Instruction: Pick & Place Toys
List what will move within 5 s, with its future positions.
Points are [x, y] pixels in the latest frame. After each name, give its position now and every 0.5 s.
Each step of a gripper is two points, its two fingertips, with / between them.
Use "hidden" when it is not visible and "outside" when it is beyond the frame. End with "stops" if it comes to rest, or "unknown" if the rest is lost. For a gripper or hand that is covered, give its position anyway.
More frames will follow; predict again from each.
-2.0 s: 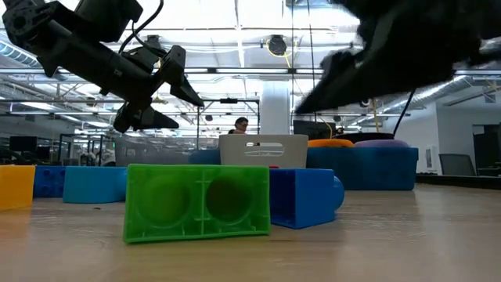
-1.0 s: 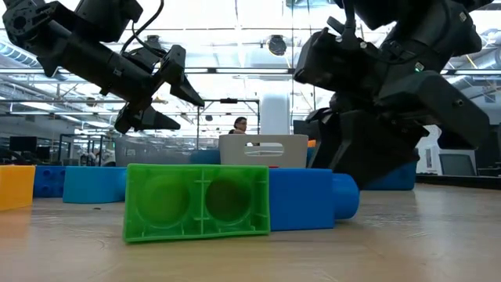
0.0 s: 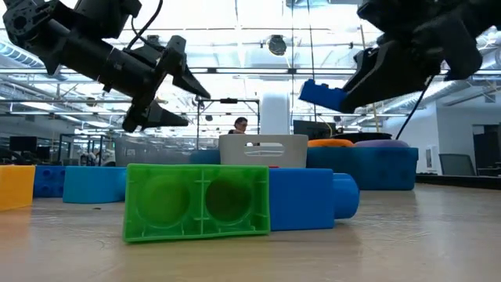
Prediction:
small blue studded brick: [325, 96] [323, 86] [324, 74] [321, 76] [318, 77] [315, 78] [234, 87] [199, 105] [197, 107] [189, 138] [180, 157]
robot's left gripper: [190, 122]/[210, 96] [220, 88]/[234, 50] [293, 73]/[309, 24] [314, 83]/[334, 35] [319, 73]/[325, 58] [309, 76]/[315, 65] [233, 80]/[237, 71] [189, 102]/[192, 97] [192, 109]/[194, 106] [191, 139]/[193, 138] [186, 156]/[192, 154]
robot's right gripper: [342, 97]/[338, 97] [336, 91]/[334, 84] [338, 81]/[336, 73] [337, 80]/[336, 72] [337, 80]/[336, 72] [341, 67]/[340, 64] [356, 57]/[353, 62] [355, 56]/[352, 60] [352, 51]/[349, 54] [350, 52]/[347, 55] [351, 58]/[348, 59]

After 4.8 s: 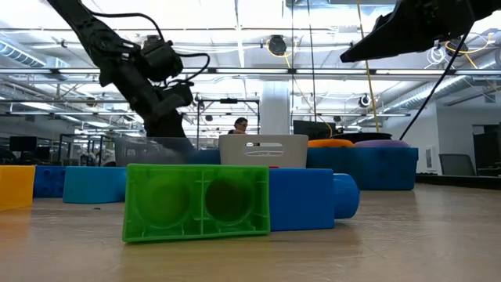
blue single-stud block: [311, 199] [311, 199] [311, 199] [311, 199] [311, 199] [307, 198] [317, 128] [312, 97] [301, 81] [292, 65] [287, 53]
green two-stud block: [197, 202] [197, 202] [197, 202] [197, 202] [197, 202] [185, 203] stops
robot's left gripper: [189, 155]/[191, 153] [184, 145]/[192, 140] [177, 105]/[184, 90] [173, 89]/[179, 67] [170, 92]/[179, 72] [170, 92]/[179, 72] [170, 93]/[179, 71] [175, 85]/[182, 58] [227, 75]/[235, 47] [271, 70]/[279, 39] [281, 62]/[287, 27]
robot's right gripper: [349, 53]/[347, 55] [351, 59]/[348, 60] [355, 53]/[349, 60] [336, 57]/[314, 77] [318, 157]/[292, 164] [310, 173]/[294, 175] [338, 132]/[325, 129] [321, 85]/[319, 80] [307, 78]/[306, 71] [302, 71]/[302, 63] [295, 58]/[297, 51]

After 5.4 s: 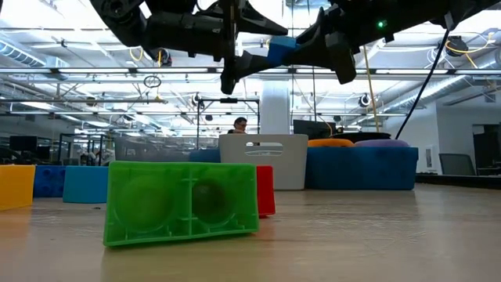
blue single-stud block: [286, 52] [254, 59] [221, 70] [189, 97] [156, 125] [142, 144] [140, 158] stops
red block: [231, 192] [231, 192] [231, 192] [231, 192] [231, 192] [231, 192] [231, 192] [231, 192] [231, 192] [224, 187] [236, 161]
robot's left gripper: [281, 60]/[286, 31] [280, 51]/[282, 37] [211, 76]/[213, 67] [154, 116]/[158, 111] [145, 134]/[152, 129] [142, 134]/[154, 125] [153, 125]/[164, 109] [157, 124]/[165, 103] stops
robot's right gripper: [294, 56]/[296, 48] [294, 57]/[298, 49] [315, 50]/[321, 45] [315, 51]/[321, 46] [315, 51]/[321, 46] [311, 51]/[315, 48] [305, 46]/[305, 51] [265, 72]/[254, 83] [266, 143]/[245, 151] [261, 152]/[246, 156] [256, 157]/[250, 158]

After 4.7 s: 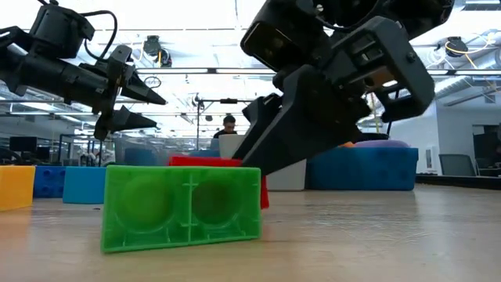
red block: [219, 184] [247, 145] [277, 106] [295, 74] [294, 54] [300, 50] [298, 45] [291, 48] [261, 52] [217, 79] [175, 122]
green two-stud block: [181, 208] [173, 207] [169, 206] stops
robot's left gripper: [158, 122]/[166, 101] [158, 122]/[166, 101] [158, 123]/[166, 100] [169, 81]/[169, 51] [210, 74]/[211, 40] [295, 60]/[301, 17] [307, 65]/[313, 21] [308, 56]/[310, 33] [280, 64]/[285, 47] [220, 82]/[227, 72] [177, 133]/[187, 126]
robot's right gripper: [257, 152]/[246, 155] [255, 158]/[251, 159] [273, 108]/[271, 108] [298, 76]/[298, 75] [301, 45]/[301, 43] [308, 43]/[308, 41] [305, 35]/[305, 33] [304, 35]/[305, 31] [300, 32]/[306, 27] [300, 35]/[305, 30] [296, 38]/[301, 34]

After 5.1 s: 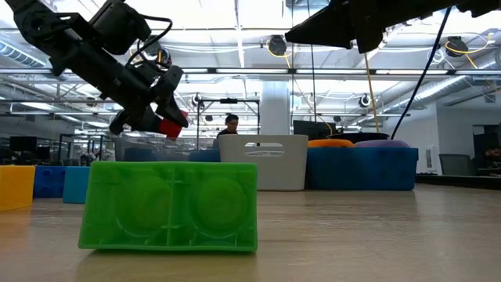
red block: [173, 125] [173, 146] [175, 160] [175, 160] [175, 160] [175, 160] hidden hidden hidden [175, 160] [175, 160]
green two-stud block: [169, 206] [169, 206] [169, 206] [169, 206] [169, 206] [169, 206] [172, 190] [142, 189] [140, 187] [137, 186] [136, 186]
robot's left gripper: [177, 133]/[188, 125] [173, 138]/[185, 130] [165, 143]/[185, 133] [186, 99]/[197, 76] [187, 88]/[196, 62] [186, 90]/[196, 65] [186, 91]/[197, 63] [187, 90]/[197, 61] [188, 89]/[197, 58] [191, 90]/[199, 56] [201, 70]/[193, 18]
robot's right gripper: [296, 38]/[301, 33] [295, 38]/[300, 34] [295, 38]/[299, 34] [293, 30]/[297, 26] outside/[284, 7] outside/[225, 45] [220, 157]/[219, 165] [205, 161]/[211, 167] [215, 159]/[221, 159] [300, 36]/[295, 49] outside

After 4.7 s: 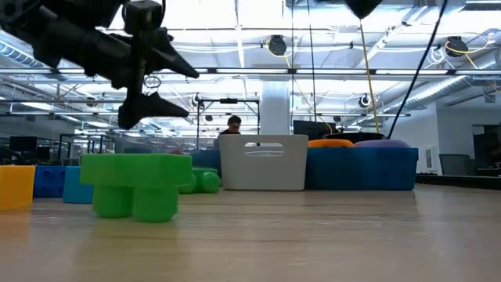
green two-stud block: [136, 186] [136, 186] [136, 186] [143, 178] [159, 157] [163, 135] [167, 113] [163, 129] [158, 146] [156, 150] [154, 154]
robot's left gripper: [190, 110]/[198, 73] [203, 51]/outside [173, 112]/[106, 85] [172, 195]/[112, 209] [170, 176]/[150, 176] [200, 12]/[198, 2] [180, 100]/[185, 98] [162, 144]/[169, 142] [164, 161]/[171, 159] [169, 157]/[185, 152] [174, 118]/[187, 106]
robot's right gripper: outside/[317, 7] outside [417, 4]/[413, 8] [416, 6]/[413, 9] [416, 8]/[413, 11] [413, 14]/[410, 17] [398, 28]/[397, 31] [388, 38]/[387, 40] [393, 22]/[391, 24] [388, 27]/[386, 29] [408, 27]/[408, 28]

